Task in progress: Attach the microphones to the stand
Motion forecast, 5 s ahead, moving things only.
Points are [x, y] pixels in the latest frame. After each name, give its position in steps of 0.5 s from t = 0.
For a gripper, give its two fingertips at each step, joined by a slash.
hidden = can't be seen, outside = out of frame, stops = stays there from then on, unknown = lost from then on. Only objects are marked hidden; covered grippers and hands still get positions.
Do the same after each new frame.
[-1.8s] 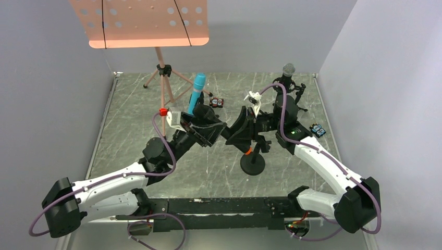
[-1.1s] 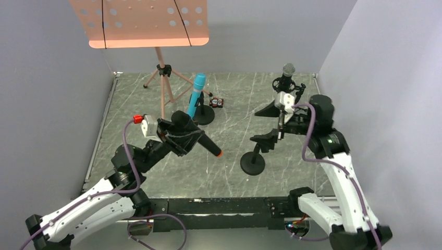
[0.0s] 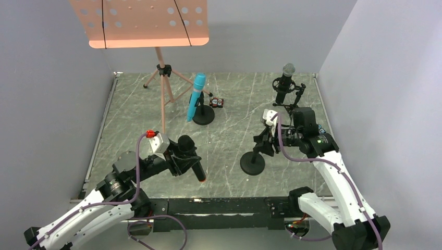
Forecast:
black microphone with orange end: [193, 159] [192, 160] [190, 163] [192, 164] [194, 165] [194, 165] [194, 165] [196, 163] [199, 160] stops
robot's left gripper: [197, 149]/[201, 156] [196, 151]/[200, 158] [194, 153]/[198, 160] [196, 154]/[199, 162] [199, 156]/[203, 163] [199, 156]/[202, 163] [199, 156]/[202, 163] [200, 155]/[204, 162] [204, 151]/[207, 159] stops
robot's right gripper: [253, 148]/[256, 139] [252, 143]/[253, 139] [249, 138]/[249, 134] [255, 142]/[255, 138] [255, 142]/[255, 138] [254, 142]/[254, 135] [253, 147]/[253, 126] [266, 139]/[273, 116] [267, 147]/[268, 126] [264, 153]/[261, 132] [263, 148]/[261, 135]

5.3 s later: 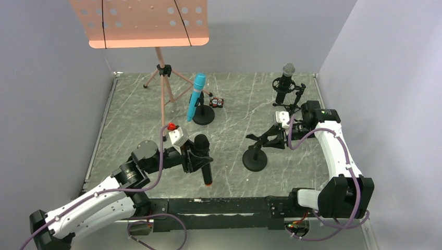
black microphone with orange end: [204, 160] [229, 132] [241, 128] [238, 129] [244, 129] [252, 132] [252, 135] stops
robot's left gripper: [209, 151]/[213, 158] [234, 122]/[238, 129] [246, 121]/[250, 129] [244, 122]/[247, 131] [251, 122]/[254, 131] [261, 125]/[263, 133] stops

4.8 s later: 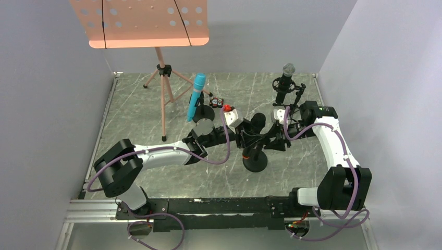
black microphone with orange end: [253, 136] [253, 137] [253, 137] [253, 137] [254, 139] [254, 140] [255, 140] [255, 140] [254, 140] [252, 136] [248, 126]
robot's left gripper: [261, 127]/[264, 135] [262, 128]/[265, 136] [261, 129]/[264, 136] [262, 129]/[264, 136] [262, 130]/[265, 138] [263, 131]/[266, 138] [263, 129]/[266, 137] [254, 123]/[262, 141] [217, 135]/[227, 154] [200, 147]/[211, 163] [199, 152]/[210, 166]
robot's right gripper: [264, 148]/[263, 139] [264, 148]/[263, 141] [264, 154]/[262, 138] [266, 151]/[264, 134] [264, 145]/[264, 140] [264, 146]/[264, 139] [265, 153]/[262, 134] [264, 153]/[261, 133] [257, 148]/[255, 132] [255, 144]/[255, 135] [251, 132]/[252, 126]

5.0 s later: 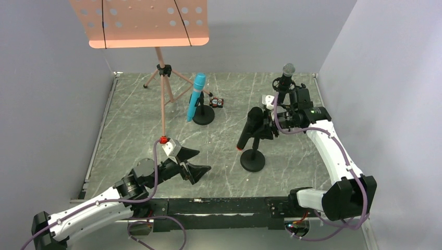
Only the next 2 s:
black microphone with orange end: [249, 128] [245, 100] [244, 85] stops
black round-base microphone stand: [254, 150] [250, 123] [248, 110] stops
robot's left gripper: [199, 152]/[210, 166] [193, 150]/[205, 164] [189, 151]/[202, 162] [178, 142]/[195, 152] [136, 114]/[157, 113]
robot's right gripper: [252, 134]/[252, 128] [247, 104]/[250, 99] [246, 90]/[250, 85] [260, 90]/[274, 76] [304, 95]/[330, 94]

